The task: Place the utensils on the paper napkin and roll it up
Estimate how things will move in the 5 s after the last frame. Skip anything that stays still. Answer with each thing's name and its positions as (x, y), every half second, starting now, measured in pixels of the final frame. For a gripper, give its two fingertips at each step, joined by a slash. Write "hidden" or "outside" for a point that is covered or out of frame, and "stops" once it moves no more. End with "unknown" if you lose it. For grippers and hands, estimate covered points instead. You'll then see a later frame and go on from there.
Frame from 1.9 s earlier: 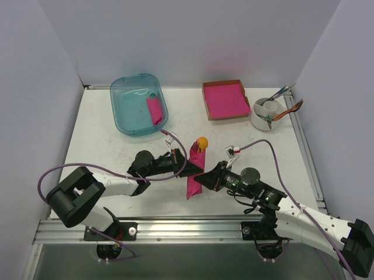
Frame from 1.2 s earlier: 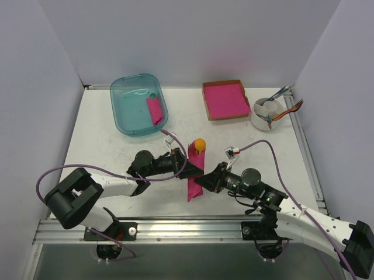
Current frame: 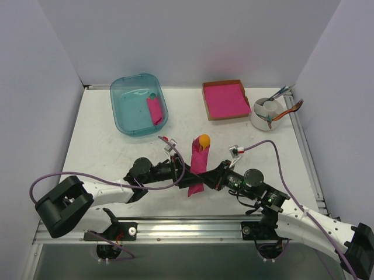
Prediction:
robot's left gripper: (202, 174)/(204, 179) (204, 177)/(206, 180) (205, 178)/(206, 179) (204, 179)/(205, 180) (202, 183)/(203, 184) (198, 180)/(200, 180) (197, 175)/(199, 176) (197, 175)/(198, 176) (198, 177)/(200, 178) (200, 177)/(201, 178) (205, 177)/(207, 178)
robot's right gripper: (197, 175)/(198, 175) (199, 171)/(200, 170) (199, 170)/(201, 170) (194, 168)/(203, 167) (194, 164)/(204, 164) (202, 161)/(213, 162) (197, 164)/(209, 166) (192, 161)/(205, 164) (190, 160)/(202, 163) (190, 160)/(201, 162) (194, 160)/(201, 161)

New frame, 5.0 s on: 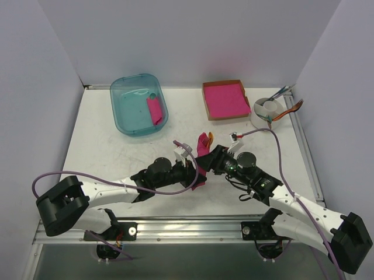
pink napkin roll with orange utensils: (202, 160) (202, 160) (202, 160) (202, 160) (202, 161) (203, 162) (204, 160) (202, 160) (195, 159) stops
robot's left gripper: (205, 177)/(207, 178) (207, 178)/(208, 178) (208, 179)/(209, 180) (209, 179)/(209, 179) (209, 180)/(209, 181) (208, 181)/(209, 182) (200, 177)/(206, 186) (191, 167)/(198, 174) (197, 166)/(202, 173) (201, 168)/(203, 173) (201, 171)/(202, 171)
robot's right gripper: (194, 160)/(201, 161) (196, 161)/(202, 161) (197, 162)/(201, 162) (198, 161)/(202, 161) (200, 162)/(202, 162) (201, 163)/(202, 163) (204, 160)/(205, 160) (200, 161)/(201, 161) (194, 160)/(195, 160) stops

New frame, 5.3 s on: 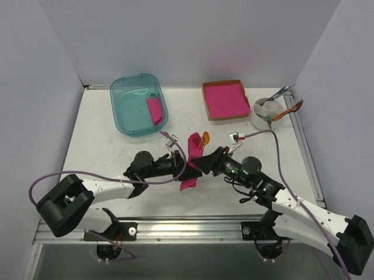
pink napkin roll with orange utensils: (193, 159) (194, 161) (195, 163) (199, 164) (200, 163) (201, 163) (201, 162) (201, 158) (198, 146) stops
robot's left gripper: (202, 172)/(202, 173) (203, 174)/(203, 175) (205, 178)/(205, 178) (208, 177)/(208, 178) (208, 177)/(208, 178) (209, 176)/(210, 177) (210, 176)/(210, 177) (208, 171)/(208, 172) (206, 158)/(206, 158) stops
robot's right gripper: (192, 159)/(197, 158) (189, 159)/(198, 156) (189, 156)/(192, 154) (196, 154)/(198, 154) (197, 151)/(203, 151) (195, 156)/(201, 155) (197, 155)/(200, 155) (200, 155)/(209, 154) (192, 172)/(202, 168) (187, 172)/(196, 167) (183, 170)/(191, 165)

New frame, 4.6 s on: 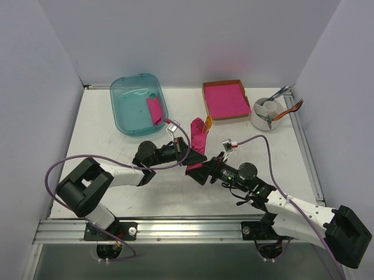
pink napkin roll with orange utensils: (198, 144) (198, 144) (198, 145) (198, 146) (197, 148) (195, 151) (193, 155) (192, 156) (192, 156) (193, 156) (195, 157)
robot's left gripper: (207, 157)/(207, 157) (207, 157)/(207, 158) (206, 158)/(207, 158) (205, 159)/(206, 160) (205, 160)/(205, 160) (202, 165)/(202, 165) (201, 170)/(201, 171) stops
robot's right gripper: (186, 171)/(195, 166) (184, 169)/(190, 166) (187, 170)/(190, 169) (187, 172)/(192, 169) (186, 173)/(195, 168) (190, 159)/(202, 151) (183, 152)/(192, 144) (183, 149)/(187, 142) (183, 148)/(186, 144) (184, 146)/(186, 145) (187, 146)/(189, 146)

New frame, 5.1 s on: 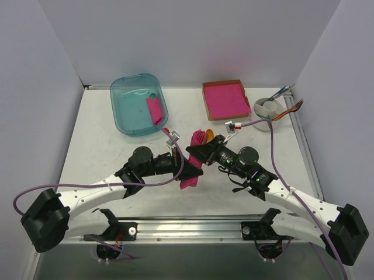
pink napkin roll with orange utensils: (195, 157) (197, 157) (197, 162) (191, 155) (166, 116) (145, 95) (140, 95) (140, 106) (145, 110) stops
robot's left gripper: (203, 171)/(203, 172) (205, 172)/(205, 173) (205, 178)/(205, 179) (198, 169)/(198, 170) (173, 126)/(174, 125) (153, 97)/(153, 96) (146, 104)/(147, 103) (147, 115)/(148, 114) (151, 120)/(152, 119) stops
robot's right gripper: (187, 146)/(189, 146) (191, 141)/(193, 141) (195, 135)/(204, 132) (205, 119)/(220, 119) (208, 120)/(225, 120) (199, 127)/(215, 126) (196, 128)/(212, 127) (195, 129)/(210, 128) stops

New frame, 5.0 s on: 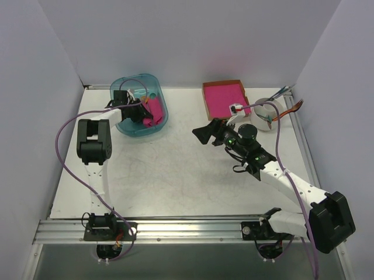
robot's right gripper: (194, 130)/(207, 129) (193, 131)/(206, 129) (191, 131)/(204, 131) (184, 127)/(198, 128) (171, 127)/(184, 129) (162, 119)/(175, 123) (162, 118)/(171, 121) (162, 119)/(166, 121) (165, 122)/(169, 124) stops

